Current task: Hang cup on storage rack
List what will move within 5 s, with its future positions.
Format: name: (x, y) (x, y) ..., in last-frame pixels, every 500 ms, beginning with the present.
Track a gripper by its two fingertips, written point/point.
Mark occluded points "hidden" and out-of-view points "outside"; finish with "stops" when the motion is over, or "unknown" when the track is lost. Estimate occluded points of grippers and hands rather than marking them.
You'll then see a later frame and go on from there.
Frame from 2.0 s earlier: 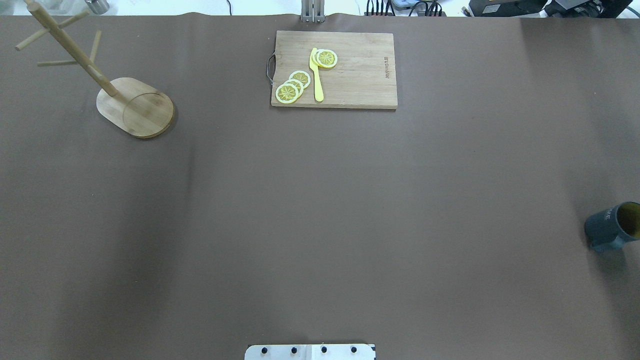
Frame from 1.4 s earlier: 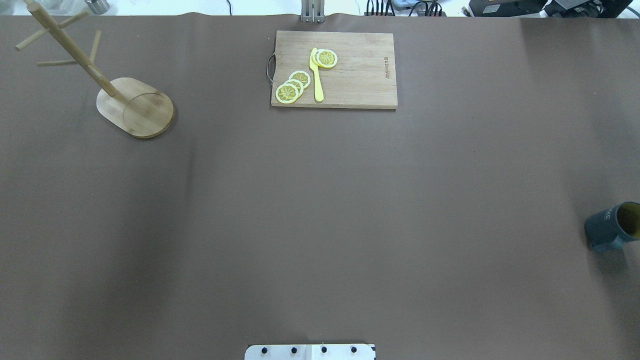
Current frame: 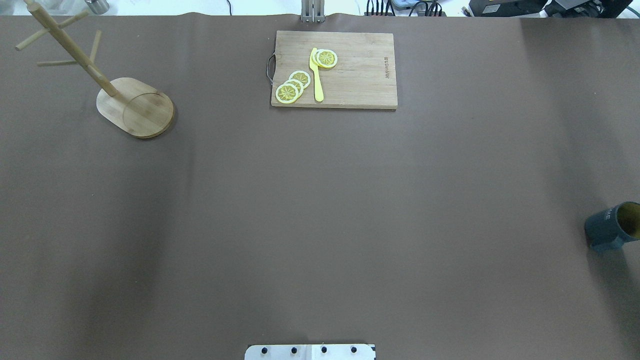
blue mug: (614, 226) (614, 226) (614, 226) (614, 226) (614, 226) (613, 221) (610, 206) (594, 172) (540, 135) (453, 125) (396, 140)
robot's right gripper: outside outside (636, 202)/outside (637, 215)/outside (629, 218)/outside (635, 211)/(638, 210) (635, 198)/(636, 198) (618, 166)/(619, 166) (567, 134)/(569, 134) (474, 124)/(475, 125) (400, 143)/(401, 143)

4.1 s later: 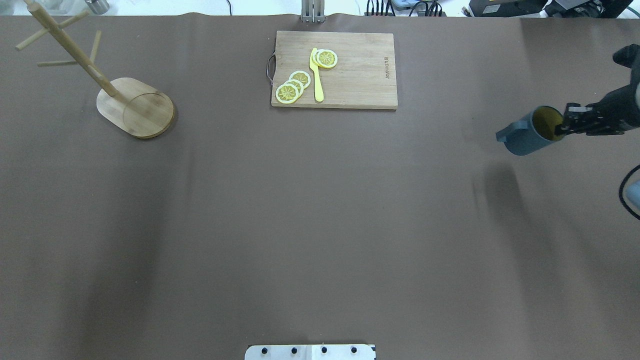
blue mug: (532, 131) (440, 124) (390, 144) (345, 167) (304, 189) (299, 194) stops
robot's left gripper: outside outside outside outside outside outside outside outside outside outside outside/(4, 126)
robot's right gripper: (555, 131)/(556, 131) (461, 125)/(463, 125) (391, 147)/(392, 148) (341, 177)/(342, 179) (314, 194)/(315, 196) (307, 198)/(309, 202) (300, 183)/(319, 203) (330, 153)/(364, 178) (403, 126)/(443, 141) (482, 110)/(525, 115) (575, 110)/(620, 108)

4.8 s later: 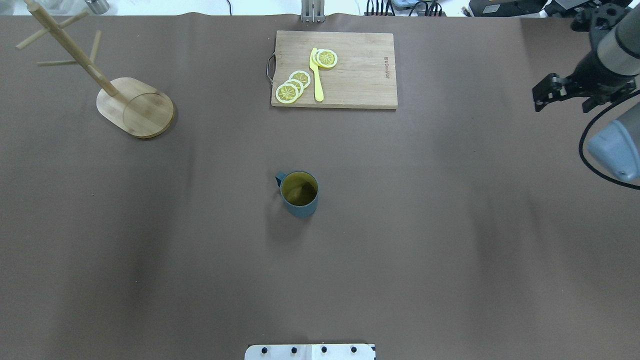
robot's left gripper: outside (12, 110)/(37, 129) (109, 119)/(133, 141) (202, 142)/(226, 165) (238, 149)/(262, 171) (247, 158)/(270, 181) (253, 168)/(275, 192) (259, 175)/(279, 196) (267, 176)/(285, 195) stops
robot's right gripper: (534, 108)/(579, 109) (616, 115)/outside outside outside outside outside outside outside outside outside outside

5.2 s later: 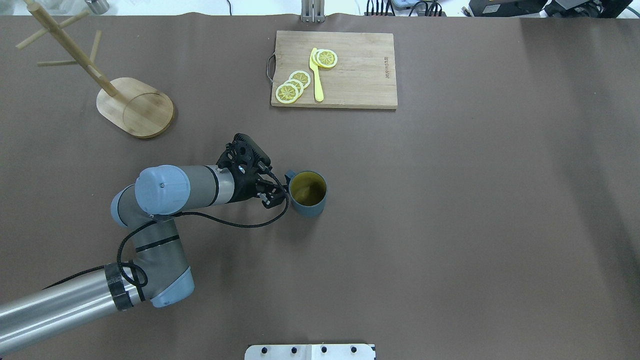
blue mug: (308, 193) (312, 193) (315, 195) (320, 200) (318, 197) (316, 192) (313, 187) (309, 160) (295, 124) (267, 77) (223, 27)
robot's left gripper: (271, 170)/(288, 188) (278, 168)/(294, 185) (284, 170)/(298, 186) (292, 180)/(304, 195) (296, 185)/(303, 193) (297, 188)/(298, 189) (298, 179)/(299, 180) (294, 164)/(295, 164) (287, 141)/(288, 140) (274, 107)/(274, 106) (238, 55)/(238, 54)

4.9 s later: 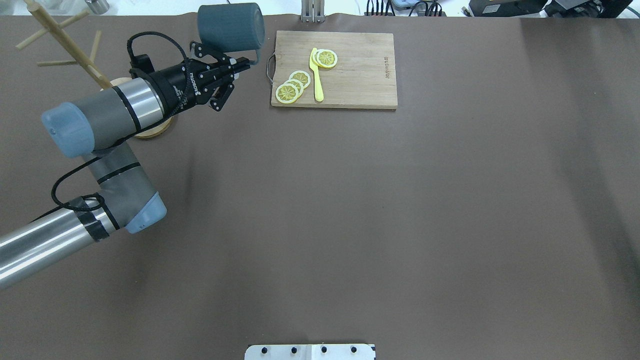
blue mug: (231, 29) (188, 20) (145, 10) (114, 3) (96, 3) (89, 7) (90, 10) (91, 16) (88, 23) stops
robot's left gripper: (245, 62)/(245, 60) (210, 45)/(209, 44) (171, 35)/(169, 33) (141, 21)/(140, 20) (126, 23)/(124, 21) (120, 31)/(118, 30) (120, 34)/(119, 32) (127, 42)/(126, 40) (120, 51)/(118, 49) (116, 54)/(115, 52) (123, 63)/(106, 44)

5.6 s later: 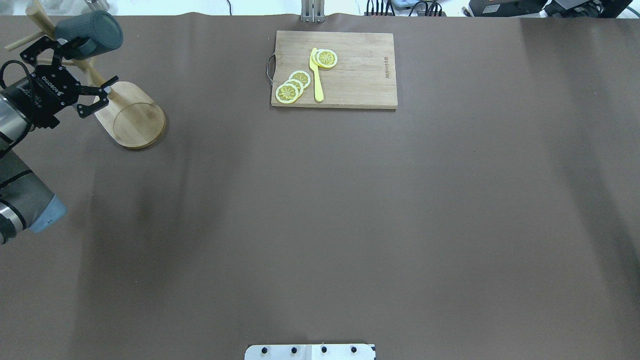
robot's left gripper: (118, 76)/(84, 40) (108, 75)/(71, 36) (95, 76)/(53, 32) (104, 88)/(64, 40) (105, 98)/(74, 60) (86, 108)/(75, 97) (46, 92)/(53, 103) (4, 80)/(28, 106) outside outside outside

